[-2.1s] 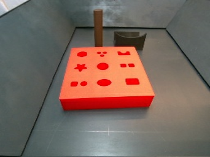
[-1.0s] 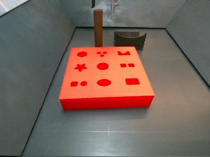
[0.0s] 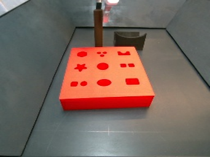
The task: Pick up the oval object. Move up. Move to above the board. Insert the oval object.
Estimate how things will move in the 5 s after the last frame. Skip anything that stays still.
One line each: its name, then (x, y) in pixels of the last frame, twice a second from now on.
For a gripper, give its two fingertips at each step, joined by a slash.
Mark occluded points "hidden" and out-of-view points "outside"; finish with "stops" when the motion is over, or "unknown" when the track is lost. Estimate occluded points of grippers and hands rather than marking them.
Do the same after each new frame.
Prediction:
brown oval peg: (98, 29) (98, 29) (98, 29) (98, 28) (99, 20) (100, 9) (104, 2) (105, 0) hidden (103, 0) (101, 0)
gripper: (106, 22)/(99, 14) (97, 21)/(95, 18) (97, 21)/(95, 18) (97, 21)/(95, 17) (98, 12)/(95, 9) (99, 0)/outside outside outside outside outside outside

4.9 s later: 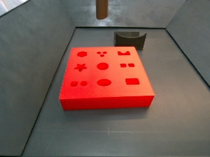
brown oval peg: (102, 0) (99, 0) (99, 7) (99, 14) (99, 21) (99, 29) (96, 41) (98, 46) (104, 48) (107, 50) (106, 53)
gripper: outside outside outside outside (103, 4)/(90, 0) (102, 14)/(89, 9) (93, 34)/(87, 26) (94, 35)/(91, 27) (97, 35)/(96, 27) (104, 42)/(102, 35) (102, 44)/(101, 36)

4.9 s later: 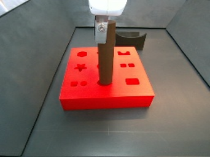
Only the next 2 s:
brown oval peg: (106, 53) (105, 54) (104, 58) (105, 65) (105, 71)
gripper: (102, 43)/(101, 36) (101, 45)/(100, 37) (100, 51)/(100, 43) (101, 60)/(101, 52) (101, 65)/(102, 57)

